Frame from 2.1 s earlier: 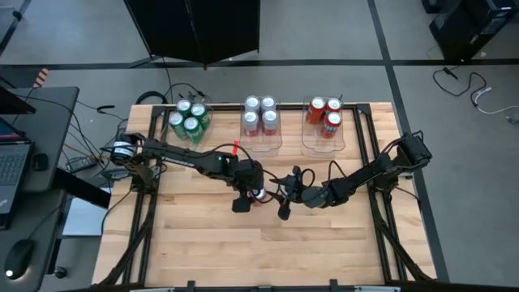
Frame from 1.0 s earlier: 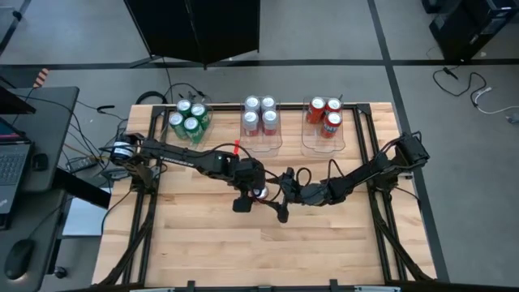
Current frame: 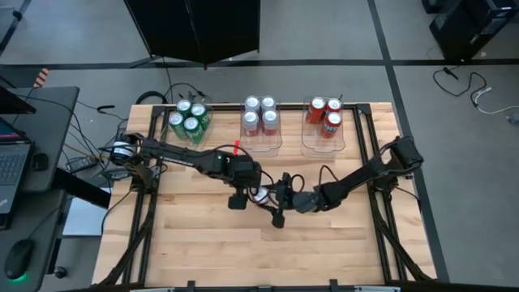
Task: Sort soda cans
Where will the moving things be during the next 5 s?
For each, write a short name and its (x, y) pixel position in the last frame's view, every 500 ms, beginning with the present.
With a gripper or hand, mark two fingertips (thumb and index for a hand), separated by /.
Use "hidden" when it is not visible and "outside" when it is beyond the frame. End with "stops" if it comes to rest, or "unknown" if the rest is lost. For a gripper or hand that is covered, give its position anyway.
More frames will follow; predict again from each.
red soda can: (261, 197) (281, 169) (301, 140) (311, 120) (309, 123) (309, 124) (310, 123) stops
robot's left gripper: (251, 179)/(249, 196) (241, 182)/(240, 190) (239, 185)/(239, 186) (239, 192)/(239, 192) (238, 197)/(238, 197) (238, 198)/(238, 198) (230, 195)/(230, 195) (186, 173)/(186, 173) (182, 166)/(182, 166) (205, 157)/(205, 157) (178, 156)/(178, 156)
robot's right gripper: (257, 204)/(261, 188) (274, 188)/(282, 173) (295, 138)/(309, 130) (304, 113)/(319, 112) (301, 118)/(316, 118) (300, 120)/(316, 119) (299, 120)/(316, 118) (301, 121)/(306, 119) (297, 129)/(297, 129) stops

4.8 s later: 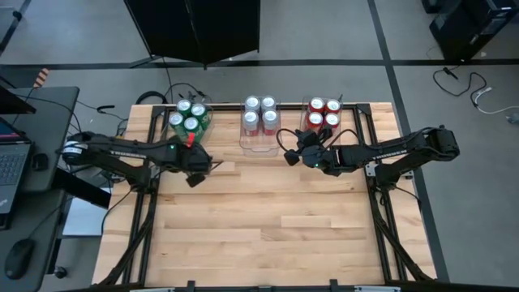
green soda can: (187, 112) (187, 113) (187, 115) (188, 117) (197, 119) (211, 118) (211, 118) (211, 118) (211, 118) (212, 113) (212, 110)
green soda can: (200, 117) (201, 117) (202, 117) (204, 118) (213, 118) (226, 119) (226, 119) (226, 119) (226, 119) (228, 114) (227, 110)
green soda can: (178, 126) (180, 127) (182, 129) (185, 130) (195, 133) (208, 132) (208, 133) (208, 133) (208, 133) (210, 127) (211, 124)
green soda can: (194, 130) (196, 130) (198, 131) (201, 132) (212, 132) (225, 133) (225, 133) (225, 134) (225, 134) (226, 128) (227, 124)
clear plastic bin: (187, 129) (188, 130) (190, 131) (193, 133) (203, 135) (215, 135) (215, 135) (215, 135) (215, 135) (217, 130) (217, 127)
robot's left gripper: (191, 160)/(191, 160) (182, 151)/(182, 151) (190, 153)/(190, 153) (208, 151)/(208, 151) (225, 153)/(225, 153) (234, 149)/(234, 149) (231, 169)/(231, 169) (211, 192)/(211, 192) (217, 173)/(217, 173) (225, 161)/(225, 161) (232, 158)/(232, 158)
robot's right gripper: (295, 131)/(295, 131) (295, 132)/(295, 132) (295, 133)/(295, 133) (295, 134)/(295, 134) (295, 134)/(295, 134) (294, 135)/(294, 135) (289, 142)/(289, 142) (263, 167)/(263, 167) (262, 166)/(262, 166) (264, 162)/(264, 162) (277, 158)/(277, 158)

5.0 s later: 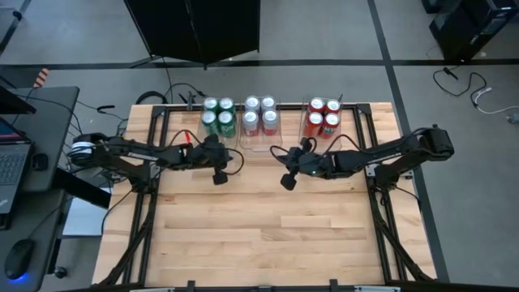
red soda can: (313, 125) (313, 125) (313, 125) (312, 124) (310, 124) (299, 125) (289, 125) stops
red soda can: (329, 126) (329, 126) (329, 125) (328, 125) (325, 124) (314, 124) (306, 123) stops
red soda can: (315, 110) (315, 110) (315, 110) (315, 110) (312, 110) (300, 110) (290, 110) stops
red soda can: (331, 112) (331, 112) (331, 112) (330, 111) (328, 110) (315, 110) (306, 109) stops
clear plastic bin: (319, 127) (319, 127) (319, 127) (319, 127) (317, 127) (307, 127) (299, 127) stops
robot's left gripper: (232, 158)/(232, 158) (236, 156)/(236, 156) (238, 154)/(238, 154) (235, 157)/(235, 157) (236, 158)/(236, 158) (236, 158)/(236, 158) (234, 159)/(234, 159) (235, 170)/(235, 170) (228, 170)/(228, 170) (222, 170)/(222, 170) (212, 172)/(212, 172)
robot's right gripper: (277, 158)/(277, 158) (299, 152)/(299, 152) (340, 129)/(341, 129) (345, 128)/(345, 128) (338, 118)/(338, 118) (320, 119)/(320, 119) (318, 115)/(318, 115) (299, 137)/(299, 137) (291, 163)/(291, 163) (313, 164)/(313, 164) (323, 165)/(323, 165)

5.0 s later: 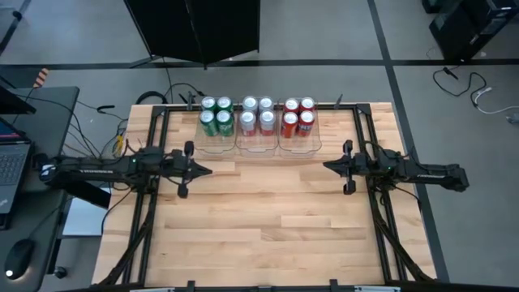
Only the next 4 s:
human hand: outside outside outside outside outside outside outside (0, 286)/(7, 272) (0, 268)/(11, 254)
robot's left gripper: (212, 172)/(212, 172) (203, 170)/(203, 170) (204, 164)/(204, 164) stops
robot's right gripper: (323, 165)/(323, 165) (323, 165)/(323, 165) (322, 160)/(322, 160) (322, 156)/(322, 156) (323, 153)/(323, 153) stops

